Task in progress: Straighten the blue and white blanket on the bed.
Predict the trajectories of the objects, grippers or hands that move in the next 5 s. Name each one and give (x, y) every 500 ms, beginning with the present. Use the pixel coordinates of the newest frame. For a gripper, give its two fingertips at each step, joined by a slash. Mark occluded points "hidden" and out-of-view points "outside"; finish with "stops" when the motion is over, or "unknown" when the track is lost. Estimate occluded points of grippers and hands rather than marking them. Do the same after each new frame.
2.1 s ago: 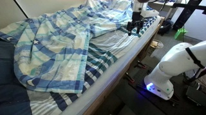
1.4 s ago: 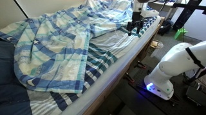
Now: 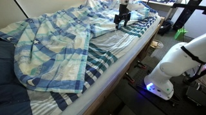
gripper: (124, 26)/(117, 29) (121, 24)/(114, 26) (114, 24)/(107, 26) (104, 21)/(98, 24) (96, 20)/(91, 23) (96, 20)/(90, 23) (92, 23)/(85, 25) (92, 30)/(85, 31) (90, 31)/(85, 31) (87, 30)/(86, 30) (81, 24)/(81, 24)

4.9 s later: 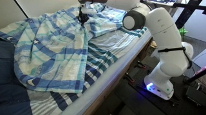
blue and white plaid blanket: (66, 38) (66, 38) (66, 38) (67, 38) (67, 38) (68, 38) (68, 38) (68, 38) (69, 38) (70, 39) (73, 40)
gripper: (82, 26)/(82, 26) (79, 18)/(78, 18) (80, 15)/(79, 15) (81, 17)/(80, 17) (83, 22)/(82, 22) (90, 29)/(90, 29) (93, 31)/(92, 31) (93, 33)/(93, 33) (98, 38)/(97, 38) (103, 40)/(101, 41) (106, 39)/(96, 42)

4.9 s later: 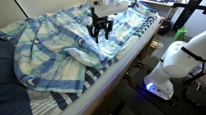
gripper: (106, 39)/(97, 43) (102, 35)/(90, 41) (92, 39)/(82, 46) (92, 45)/(80, 51) (94, 71)/(78, 81) (95, 72)/(79, 82) (88, 76)/(70, 81) (88, 81)/(72, 82) (96, 82)/(83, 79) (95, 78)/(83, 75) (89, 79)/(78, 76)

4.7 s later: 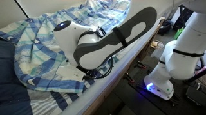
gripper: (92, 78)/(81, 75) (90, 79)/(78, 76) (90, 80)/(78, 77) (88, 80)/(79, 78) (84, 79)/(81, 79) (79, 80)/(78, 80) (69, 84)/(69, 84) (62, 87)/(62, 88) (60, 84)/(55, 86) (60, 80)/(45, 86) (63, 72)/(45, 74)

